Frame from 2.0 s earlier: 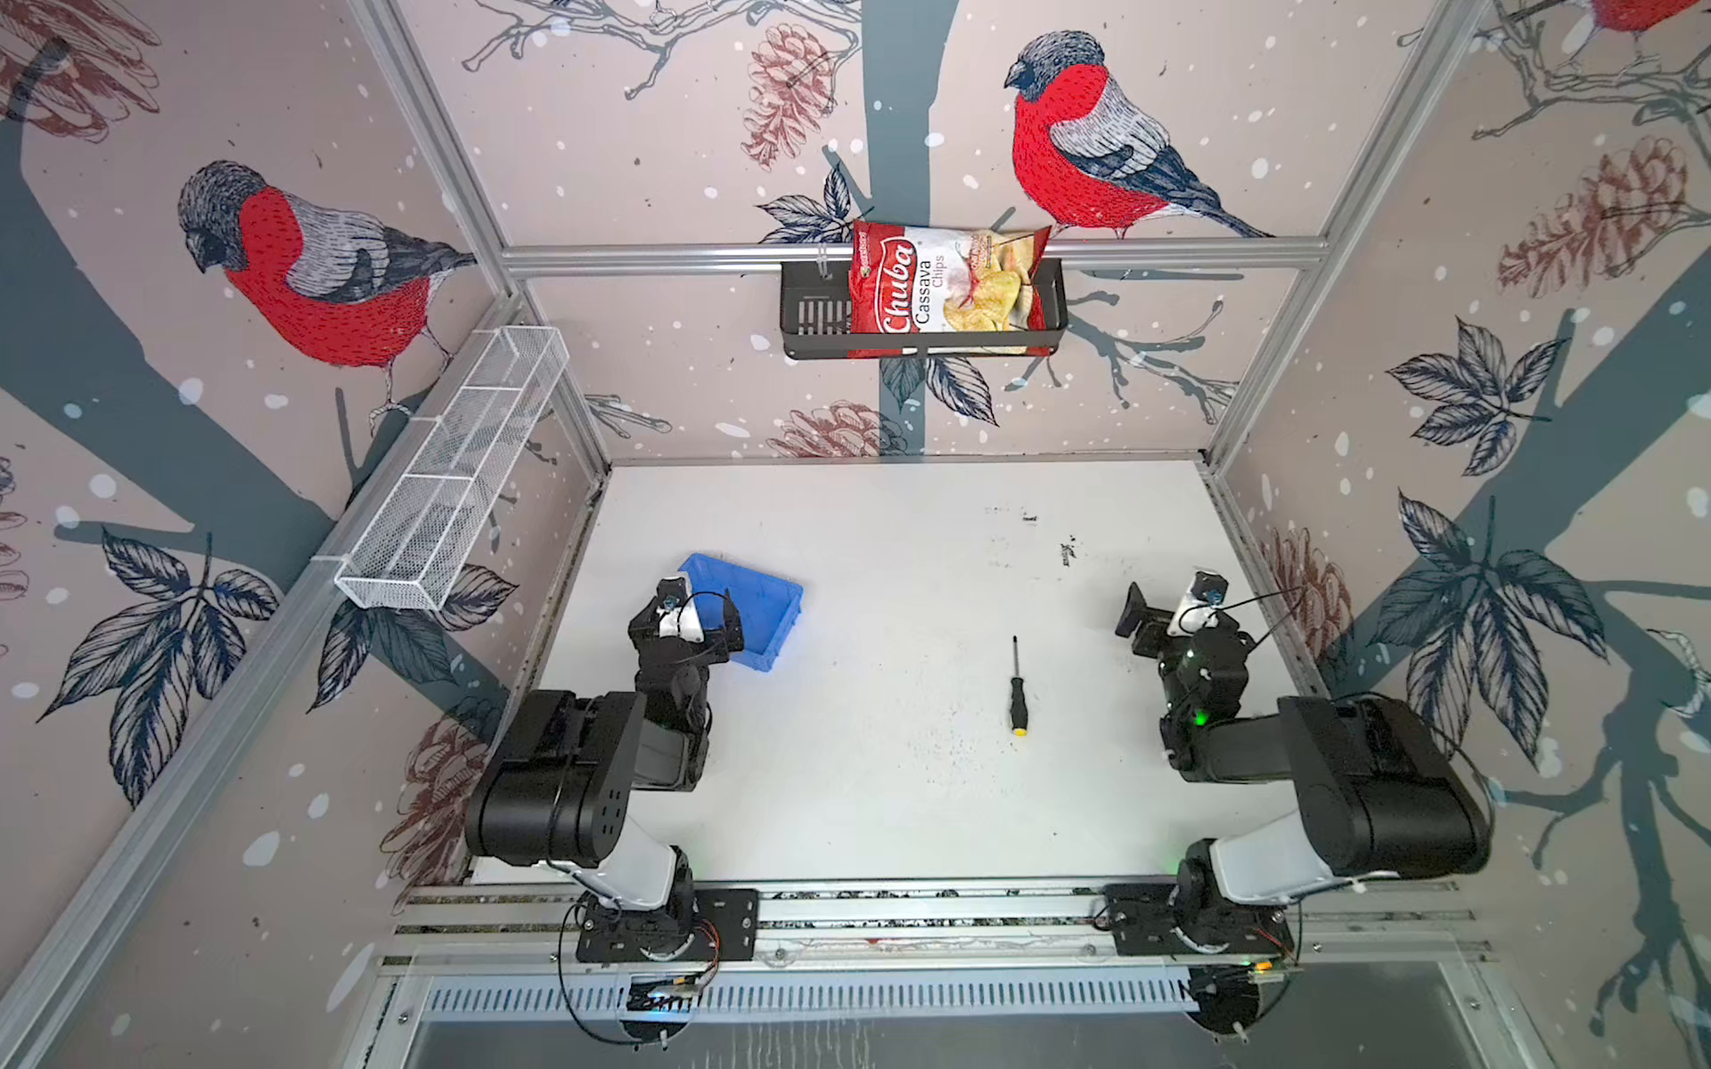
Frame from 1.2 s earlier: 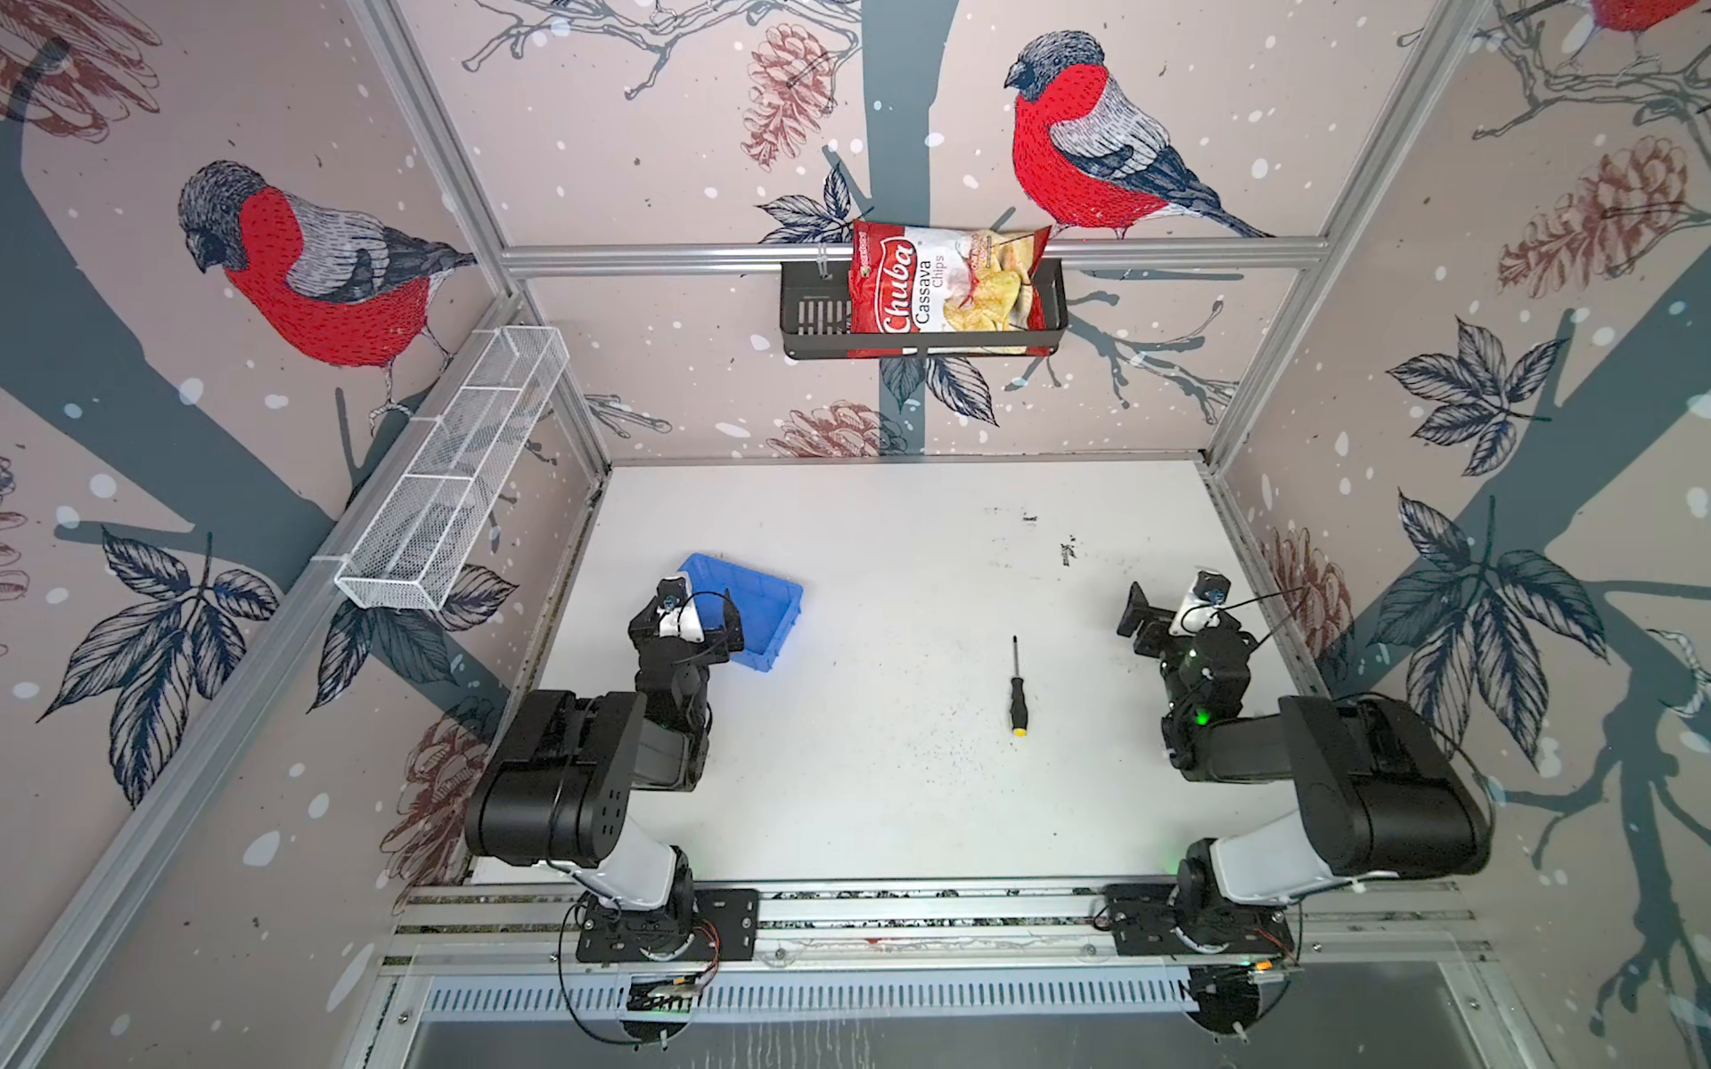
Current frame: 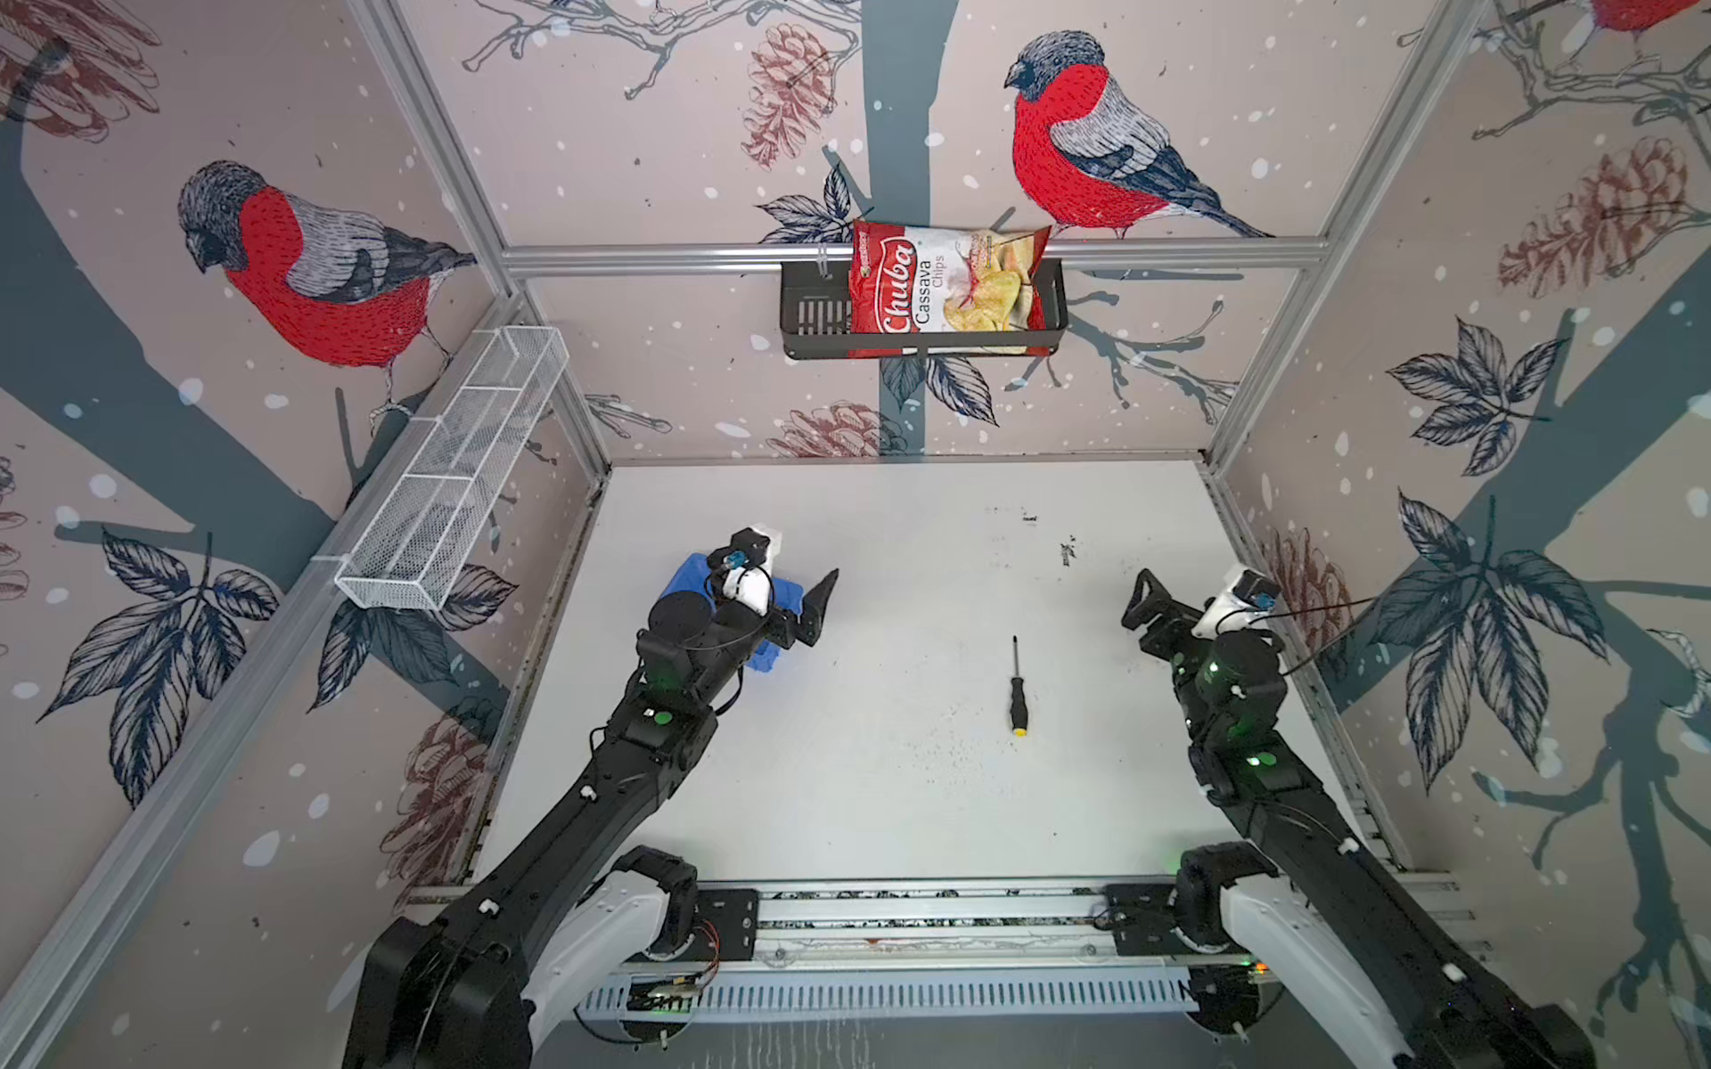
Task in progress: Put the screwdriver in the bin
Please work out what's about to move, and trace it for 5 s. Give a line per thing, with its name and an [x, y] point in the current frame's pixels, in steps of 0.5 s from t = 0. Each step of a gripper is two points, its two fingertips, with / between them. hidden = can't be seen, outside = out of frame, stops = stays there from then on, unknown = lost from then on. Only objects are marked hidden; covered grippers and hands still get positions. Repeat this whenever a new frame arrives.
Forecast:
black and yellow screwdriver: [1019, 690] [1019, 690] [1019, 690] [1019, 690] [1019, 690] [1016, 672] [1039, 604] [1022, 551] [999, 541] [973, 547] [933, 552]
robot's left gripper: [771, 538]/[836, 572] [856, 576]/[895, 646] [868, 599]/[901, 670] [867, 609]/[899, 680] [865, 611]/[897, 682] [859, 605]/[898, 668] [865, 575]/[913, 603] [936, 556]/[961, 568] [997, 548]/[1006, 555] [998, 546]/[1003, 551] [986, 549]/[989, 551]
robot's right gripper: [1143, 573]/[1206, 600] [1046, 631]/[1106, 650] [986, 682]/[1051, 685] [990, 708]/[1042, 708] [1003, 705]/[1026, 705] [1008, 695]/[1025, 695] [1037, 617]/[1052, 620] [1029, 575]/[1042, 571] [1006, 580]/[1015, 572] [996, 591]/[1003, 582] [989, 597]/[1002, 579]

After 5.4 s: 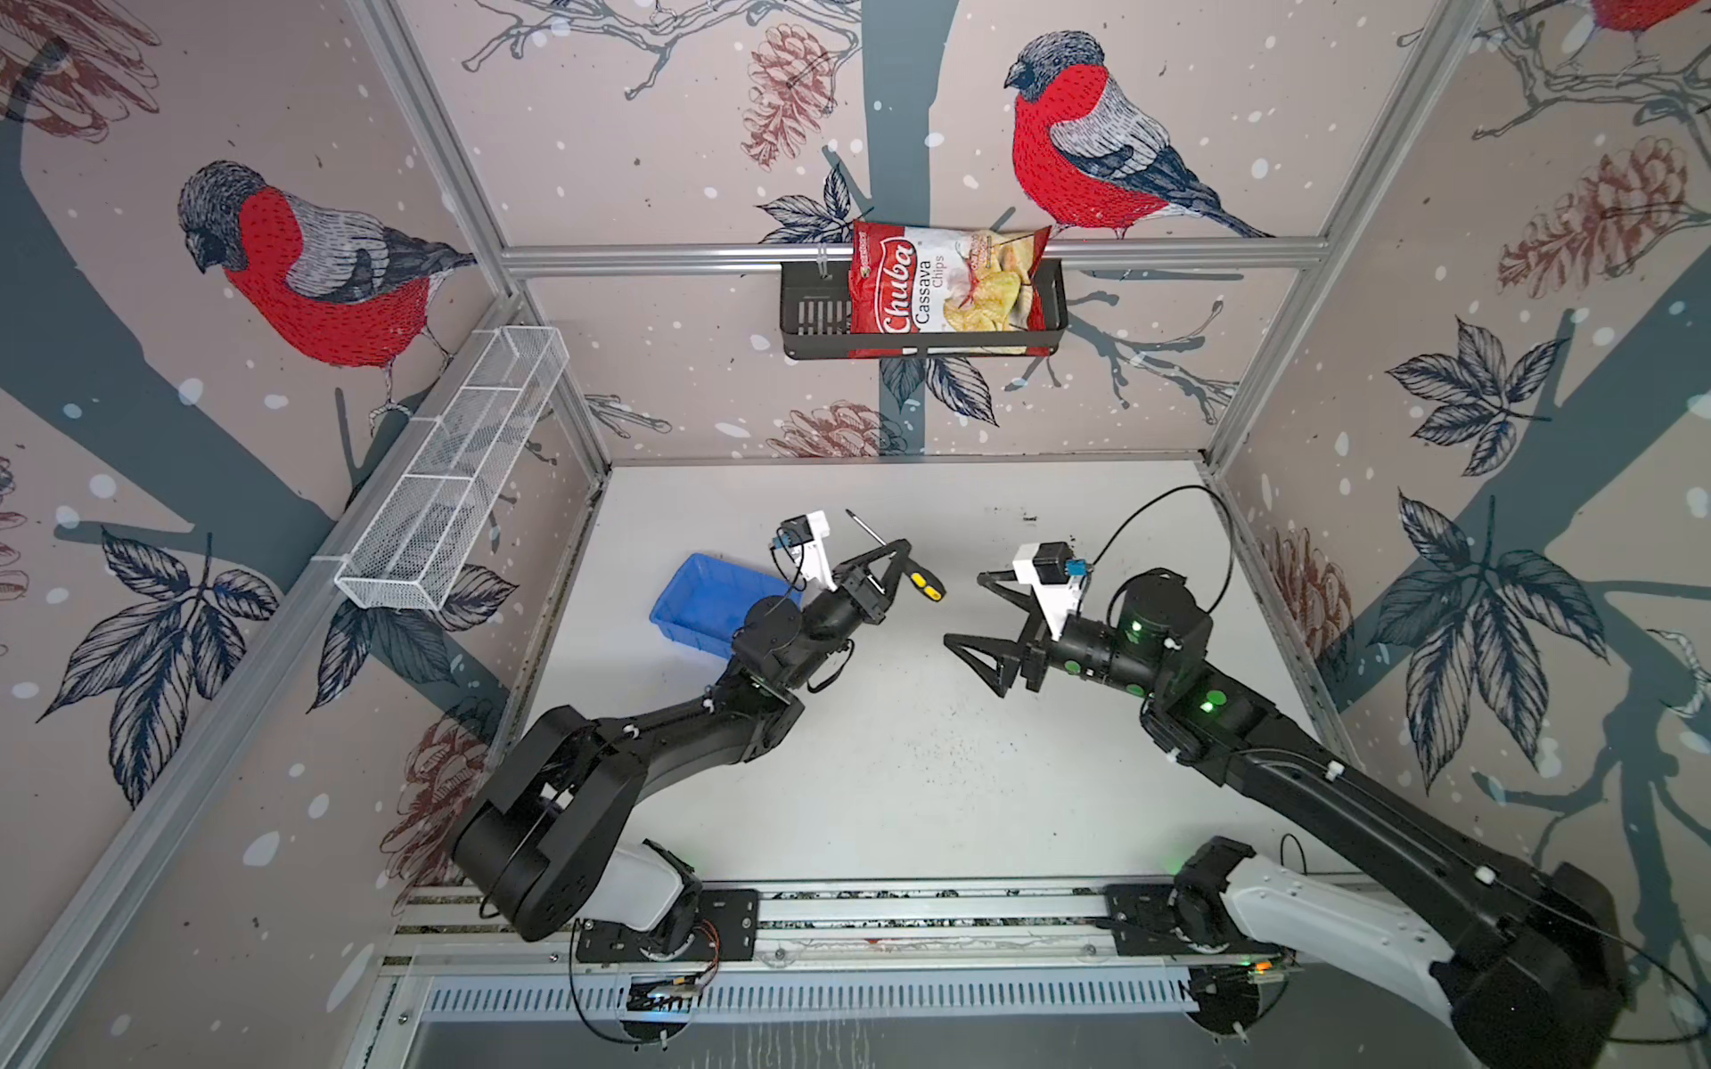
black and yellow screwdriver: [898, 556] [770, 558] [724, 589] [721, 602] [728, 615] stops
robot's left gripper: [903, 544]/[907, 543] [766, 549]/[772, 543] [714, 586]/[722, 580] [714, 592]/[722, 586] [726, 608]/[733, 602] [728, 617]/[736, 612] [727, 618]/[737, 609] [706, 604]/[737, 578] [684, 571]/[748, 550] [690, 584]/[758, 580] [669, 621]/[736, 617]
robot's right gripper: [947, 637]/[979, 579] [904, 662]/[937, 597] [876, 675]/[906, 606] [857, 689]/[885, 619] [855, 691]/[885, 623] [857, 696]/[887, 628] [861, 693]/[891, 627] [873, 678]/[907, 613] [946, 602]/[1000, 563] [1082, 569]/[1149, 573] [1152, 595]/[1223, 615]

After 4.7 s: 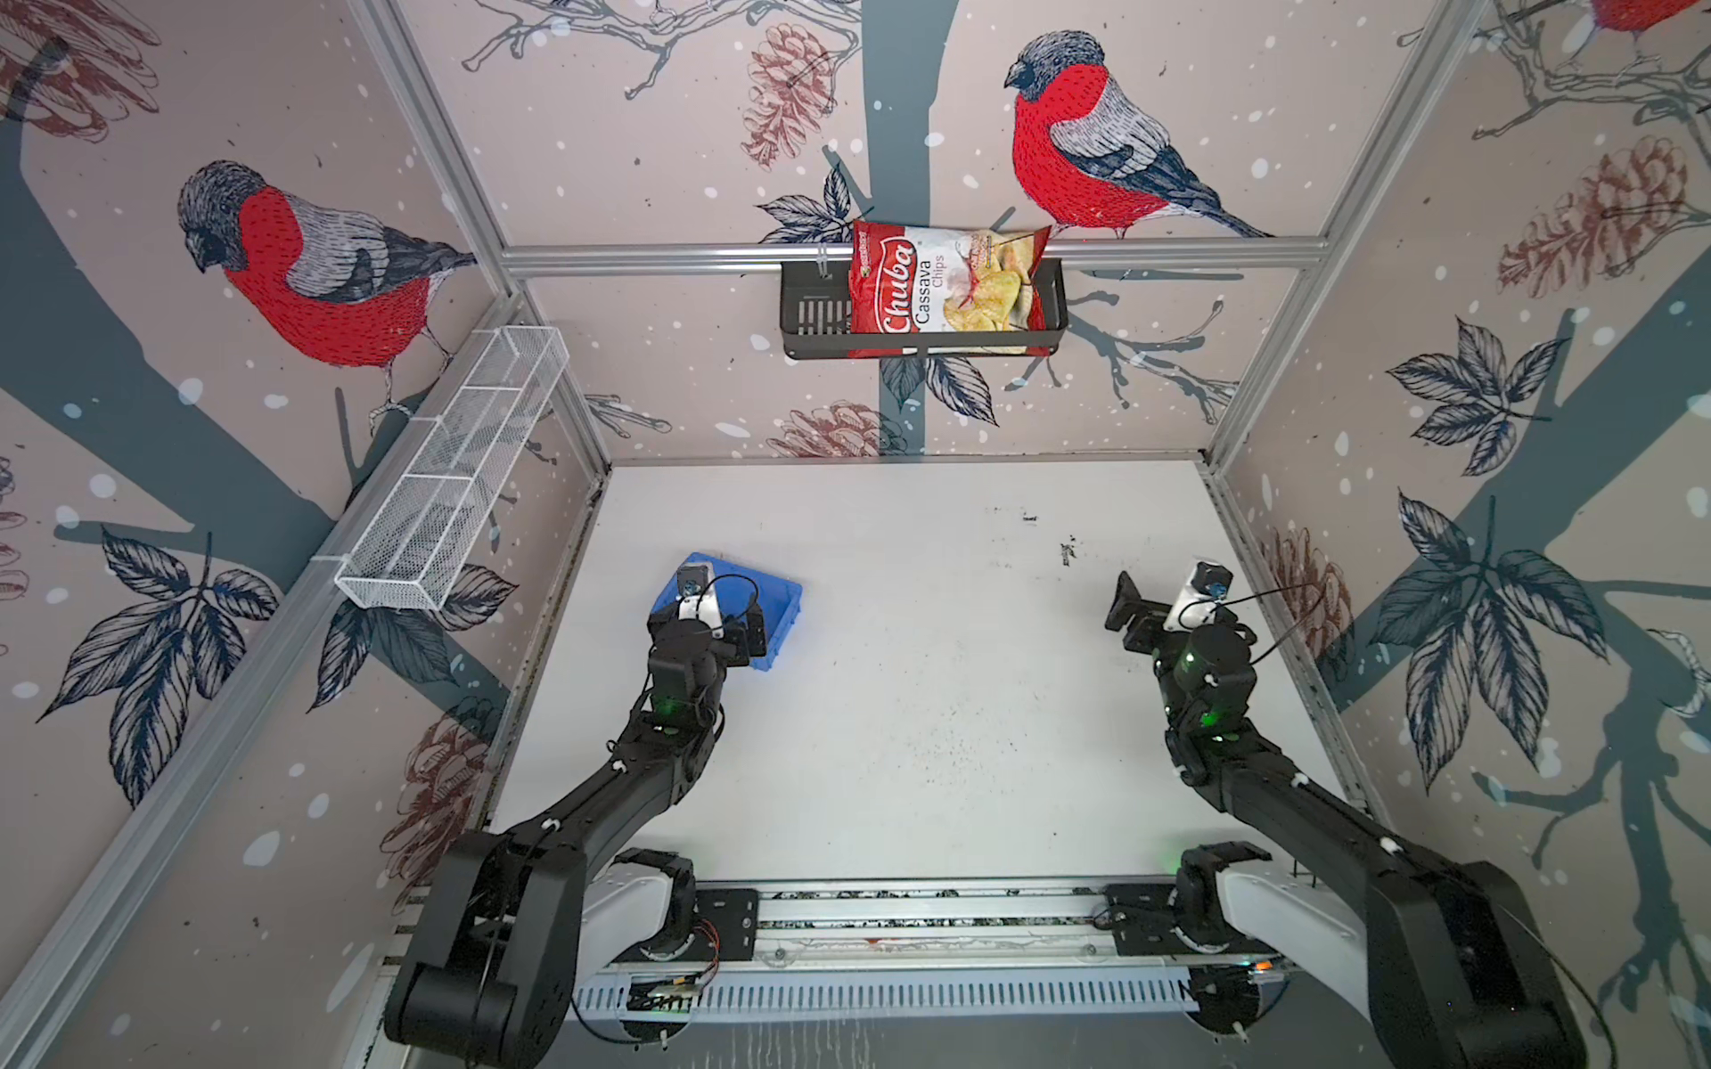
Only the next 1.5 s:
robot's right gripper: [1123, 576]/[1193, 589] [1152, 601]/[1222, 621] [1144, 588]/[1211, 606] [1140, 587]/[1207, 604]

